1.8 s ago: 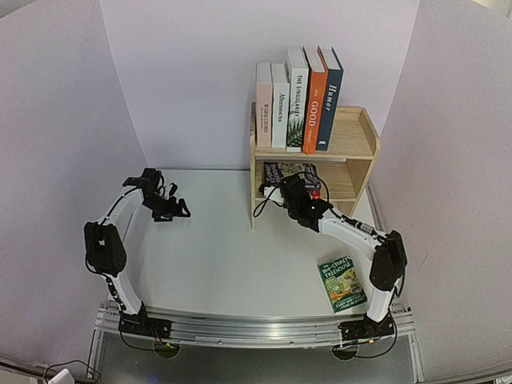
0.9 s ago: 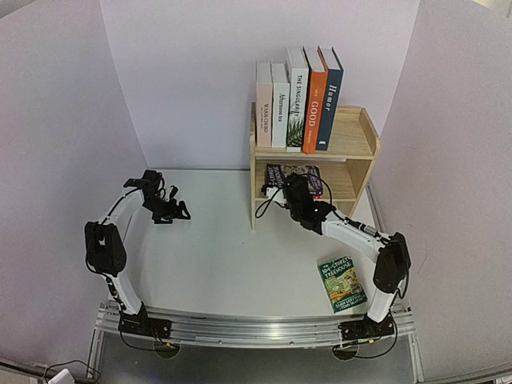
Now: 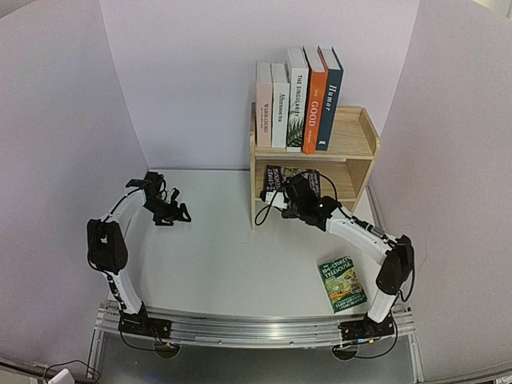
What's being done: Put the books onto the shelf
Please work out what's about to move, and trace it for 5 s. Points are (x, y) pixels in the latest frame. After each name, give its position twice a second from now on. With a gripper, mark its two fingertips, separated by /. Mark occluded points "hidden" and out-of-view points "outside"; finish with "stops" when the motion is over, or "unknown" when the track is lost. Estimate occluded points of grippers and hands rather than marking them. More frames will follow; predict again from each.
right gripper: (287, 186)/(282, 201) (293, 206)/(287, 216) (304, 206)/(299, 212) (315, 194)/(312, 197) (312, 191)/(309, 193) (311, 193)/(307, 195) (309, 191)/(305, 193) (307, 189)/(303, 191) (305, 189)/(301, 190) (307, 190)/(303, 192) (309, 189)/(305, 192)

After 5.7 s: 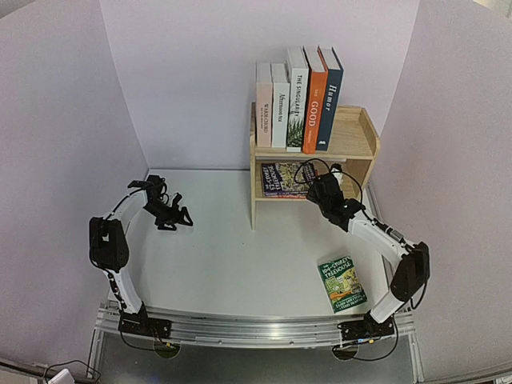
green paperback book: (342, 284) (342, 284) (342, 284) (342, 284) (342, 284) (342, 287) (319, 279) (289, 268) (260, 257) (251, 254) (241, 245)
left gripper: (193, 226)/(176, 230) (193, 226)/(177, 230) (193, 226)/(177, 230) (194, 226)/(177, 230) (194, 227)/(177, 231) (194, 228)/(177, 232) (203, 235)/(190, 239) (215, 245)/(206, 248) (226, 254)/(222, 257) (231, 250)/(228, 254) (229, 242)/(226, 246)
right gripper: (311, 188)/(309, 192) (313, 189)/(310, 193) (318, 193)/(314, 197) (325, 207)/(321, 211) (350, 252)/(327, 246) (352, 268)/(334, 260) (324, 262)/(310, 256) (290, 252)/(278, 248) (256, 242)/(246, 241) (249, 239)/(236, 238) (242, 241)/(228, 246)

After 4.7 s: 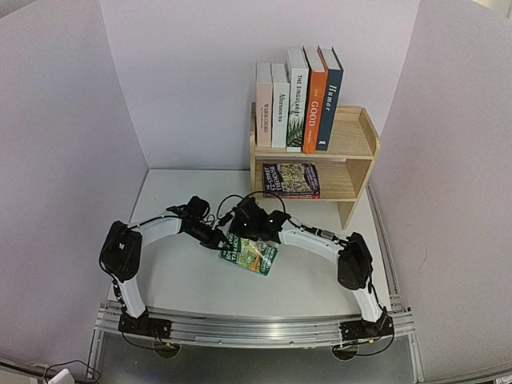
green paperback book: (249, 254) (235, 237) (232, 234) (240, 234) (253, 231) (267, 209) (280, 187) (290, 172) (290, 175) (291, 177) (294, 179)
left gripper: (233, 247)/(230, 251) (225, 238)/(222, 242) (221, 236)/(218, 240) (213, 226)/(207, 233) (201, 211)/(190, 223) stops
right gripper: (249, 238)/(234, 237) (236, 244)/(222, 253) (228, 240)/(222, 256) (235, 239)/(232, 248) (249, 237)/(247, 243) (261, 216)/(259, 222) (273, 195)/(272, 200) (283, 180)/(281, 185) (283, 183)/(281, 189) (284, 184)/(282, 192) (288, 182)/(283, 197)

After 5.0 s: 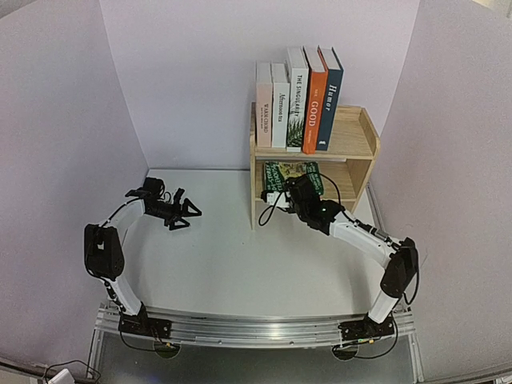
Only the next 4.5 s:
left gripper: (202, 214)/(190, 225) (202, 214)/(190, 225) (202, 215)/(190, 226) (202, 215)/(190, 226) (202, 215)/(190, 226) (202, 215)/(190, 226) (202, 216)/(190, 227) (196, 221)/(181, 229) (172, 230)/(152, 236) (150, 239)/(124, 242)
right gripper: (288, 182)/(283, 197) (290, 182)/(285, 199) (292, 206)/(279, 222) (293, 201)/(284, 211) (294, 196)/(288, 201) (293, 191)/(289, 193) (291, 194)/(287, 196) (304, 212)/(297, 213) (352, 229)/(336, 226) (396, 246)/(373, 238)

